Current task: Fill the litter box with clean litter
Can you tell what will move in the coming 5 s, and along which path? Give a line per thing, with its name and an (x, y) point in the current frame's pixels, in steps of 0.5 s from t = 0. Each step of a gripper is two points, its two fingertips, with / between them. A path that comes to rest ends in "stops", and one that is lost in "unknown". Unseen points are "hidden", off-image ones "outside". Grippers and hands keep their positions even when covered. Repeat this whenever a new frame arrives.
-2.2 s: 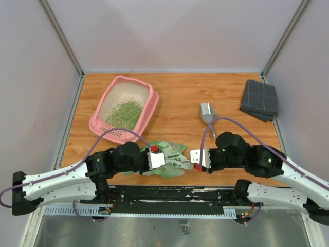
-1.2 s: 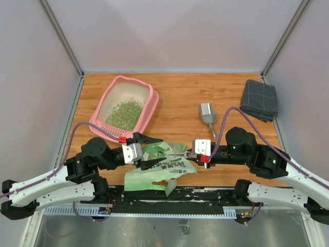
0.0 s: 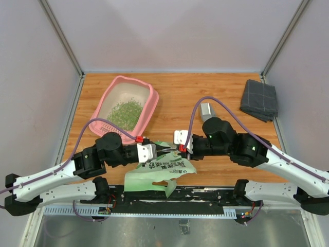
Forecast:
white bag sealing clip: (170, 150) (169, 150) (168, 149) (170, 148) (176, 144) (181, 151) (182, 154) (191, 155) (192, 157) hidden hidden
robot's left gripper: (171, 150)/(171, 150) (170, 150)/(170, 150) (169, 151)/(169, 151) (165, 141)/(168, 154) (163, 139)/(168, 156) (168, 144)/(170, 162) (173, 145)/(175, 162) (165, 150)/(168, 163) (163, 160)/(166, 173) (166, 168)/(166, 169) (164, 164)/(164, 164)
robot's right gripper: (178, 153)/(178, 146) (178, 151)/(178, 148) (175, 153)/(175, 148) (176, 151)/(176, 148) (178, 147)/(178, 144) (183, 154)/(183, 150) (183, 156)/(183, 153) (192, 159)/(192, 156) (204, 161)/(205, 158) (206, 165)/(206, 162) (202, 166)/(203, 163)

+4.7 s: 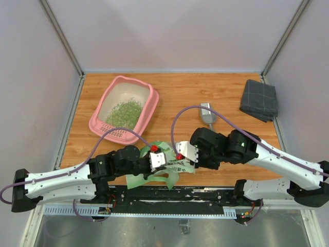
green litter bag: (160, 165) (160, 162) (162, 158) (162, 157) (162, 157) (162, 159) (160, 169) stops
white bag sealing clip: hidden hidden hidden hidden hidden hidden (184, 152) (174, 148) (175, 148) (180, 152) (180, 154)
robot's left gripper: (166, 167)/(166, 167) (163, 160)/(163, 160) (163, 160)/(163, 160) (163, 159)/(163, 159) (163, 159)/(163, 159) (162, 158)/(162, 158) (167, 152)/(169, 162) (172, 149)/(174, 164) (176, 153)/(177, 168) (171, 159)/(171, 161) (171, 160)/(171, 161)
robot's right gripper: (204, 165)/(204, 162) (203, 164)/(203, 161) (201, 163)/(201, 161) (202, 163)/(203, 160) (201, 161)/(201, 158) (199, 161)/(199, 159) (192, 154)/(192, 151) (174, 151)/(175, 148) (177, 151)/(177, 148) (181, 156)/(182, 153) (186, 166)/(187, 150)

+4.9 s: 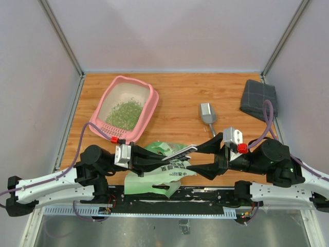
green litter bag: (160, 169) (160, 169) (160, 169) (160, 169) (160, 169) (160, 169) (160, 169) (160, 166) (161, 161) (169, 159) (174, 160)
white bag sealing clip: (179, 153) (182, 157) (182, 159) (185, 164) (189, 169) (194, 169) hidden hidden hidden hidden hidden
robot's left gripper: (171, 160)/(171, 161) (172, 162)/(172, 164) (171, 162)/(171, 164) (169, 154)/(169, 170) (163, 152)/(164, 167) (164, 163)/(167, 175) (163, 167)/(166, 178) (165, 169)/(165, 169) (165, 159)/(165, 159) (181, 151)/(181, 151) (182, 152)/(182, 152)
robot's right gripper: (186, 166)/(187, 150) (176, 166)/(178, 151) (178, 163)/(179, 157) (179, 164)/(179, 160) (188, 170)/(188, 167) (196, 168)/(195, 165) (204, 166)/(203, 163) (211, 165)/(210, 162) (212, 162)/(212, 159) (224, 146)/(225, 143) (229, 154)/(229, 151)

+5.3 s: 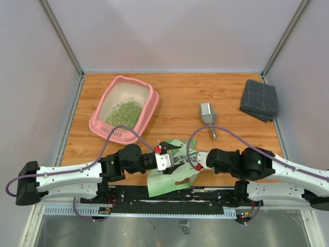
green litter bag: (174, 167) (175, 164) (176, 161) (176, 157) (176, 157) (176, 157) (176, 157) (176, 157) (175, 157) stops
robot's left gripper: (181, 148)/(184, 163) (177, 167)/(181, 182) (175, 169)/(175, 169) (173, 163)/(173, 163) (172, 161)/(172, 161) (172, 160)/(172, 160) (172, 160)/(172, 160) (172, 160)/(172, 160) (172, 159)/(172, 159) (175, 165)/(175, 165) (176, 165)/(176, 165)
robot's right gripper: (228, 157)/(228, 155) (227, 157)/(228, 155) (227, 161)/(226, 158) (227, 161)/(227, 159) (223, 159)/(223, 156) (224, 159)/(224, 156) (224, 157)/(224, 154) (223, 156)/(223, 153) (222, 154)/(222, 152) (218, 159)/(218, 157) (212, 161)/(212, 158)

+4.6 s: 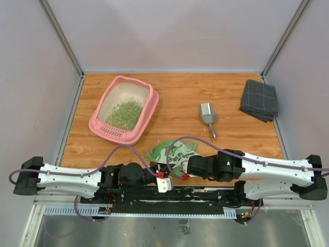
robot's left gripper: (176, 166)/(176, 166) (176, 166)/(176, 166) (176, 166)/(176, 166) (176, 166)/(176, 166) (176, 165)/(176, 165) (177, 165)/(177, 165) (177, 166)/(177, 166) (177, 166)/(178, 171) (167, 164)/(169, 174) (169, 169)/(169, 169) (170, 167)/(170, 167)
robot's right gripper: (217, 161)/(217, 158) (214, 161)/(213, 159) (211, 161)/(210, 158) (210, 162)/(209, 159) (213, 159)/(212, 156) (210, 162)/(210, 159) (210, 165)/(209, 163) (210, 166)/(210, 163) (216, 167)/(215, 164) (213, 168)/(212, 166) (212, 167)/(211, 164)

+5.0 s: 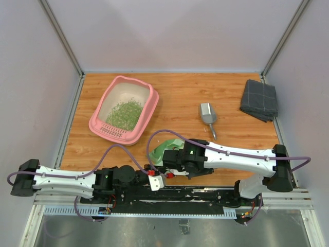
green litter bag: (174, 158) (174, 156) (176, 155) (177, 155) stops
robot's left gripper: (170, 167)/(170, 167) (167, 160)/(167, 160) (165, 157)/(165, 157) (165, 156)/(165, 156) (165, 156)/(165, 156) (164, 155)/(164, 155) (164, 155)/(164, 155) (164, 153)/(164, 153) (166, 151)/(166, 151) (167, 153)/(167, 153) (168, 154)/(168, 154)
robot's right gripper: (212, 167)/(211, 164) (219, 155)/(219, 152) (227, 148)/(227, 145) (225, 152)/(225, 150) (227, 150)/(227, 148) (227, 148)/(227, 146) (224, 147)/(224, 145) (226, 143)/(226, 141) (225, 144)/(226, 142) (225, 144)/(226, 141) (221, 141)/(221, 139)

